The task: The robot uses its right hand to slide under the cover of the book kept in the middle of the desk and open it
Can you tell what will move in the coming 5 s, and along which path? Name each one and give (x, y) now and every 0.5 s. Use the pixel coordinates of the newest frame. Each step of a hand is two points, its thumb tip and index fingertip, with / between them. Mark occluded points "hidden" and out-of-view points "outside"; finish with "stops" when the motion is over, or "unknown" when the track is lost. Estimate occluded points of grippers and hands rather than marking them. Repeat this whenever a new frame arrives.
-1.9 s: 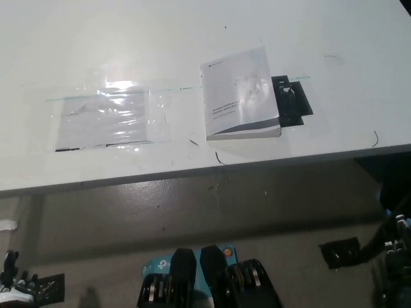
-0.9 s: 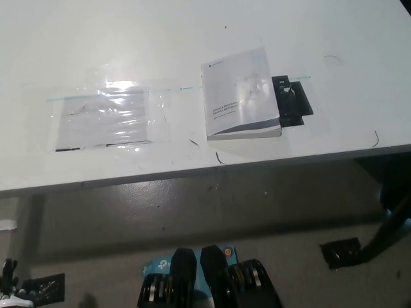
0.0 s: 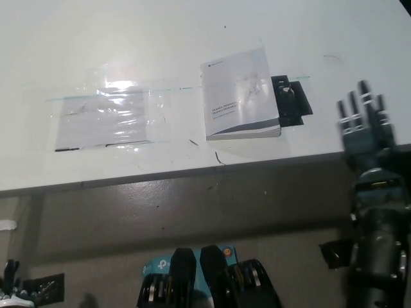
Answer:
right robot hand: (363, 82)/(380, 96) (322, 96)/(341, 108) (301, 84)/(323, 93) (285, 88)/(307, 98) (286, 82)/(310, 92) (305, 68)/(329, 78) (290, 78)/(315, 87) (291, 89)/(315, 97) (299, 91)/(324, 98) (298, 93)/(323, 99) (287, 94)/(313, 99)

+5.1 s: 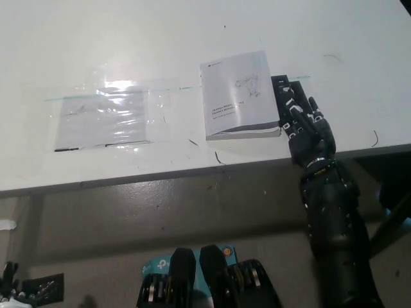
white paperback book: (240, 97) (233, 97) (230, 97) (229, 95) (227, 89) (215, 85) (206, 85) (205, 85) (206, 85) (207, 86) (219, 86)
right robot hand: (284, 94)/(311, 99) (266, 100)/(291, 101) (245, 106)/(282, 92) (224, 96)/(258, 71) (189, 75)/(218, 35) (165, 105)/(178, 61) (158, 130)/(163, 91) (156, 118)/(163, 78) (165, 116)/(184, 77) (171, 108)/(201, 73) (201, 61)/(235, 33)
left robot hand: (10, 263)/(16, 265) (8, 263)/(15, 264) (6, 269)/(14, 271) (6, 275)/(13, 278) (6, 281)/(13, 283) (5, 278)/(12, 280) (3, 273)/(11, 276) (3, 273)/(10, 276) (3, 273)/(10, 276) (1, 273)/(8, 276) (1, 277)/(8, 280)

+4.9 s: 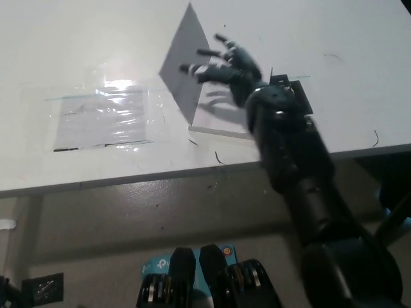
white paperback book: (216, 84) (231, 93) (231, 97) (233, 96) (232, 97) (231, 97) (231, 97) (235, 97) (231, 97) stops
right robot hand: (182, 68)/(216, 37) (277, 33)/(311, 19) (349, 59)/(379, 52) (409, 85)/(410, 80) outside (396, 216)/(410, 226) (369, 222)/(389, 231) (322, 225)/(346, 233) (306, 220)/(333, 229) (309, 217)/(337, 227) (315, 213)/(343, 222)
left robot hand: (1, 277)/(8, 280) outside outside outside outside outside outside outside outside outside (13, 253)/(20, 255)

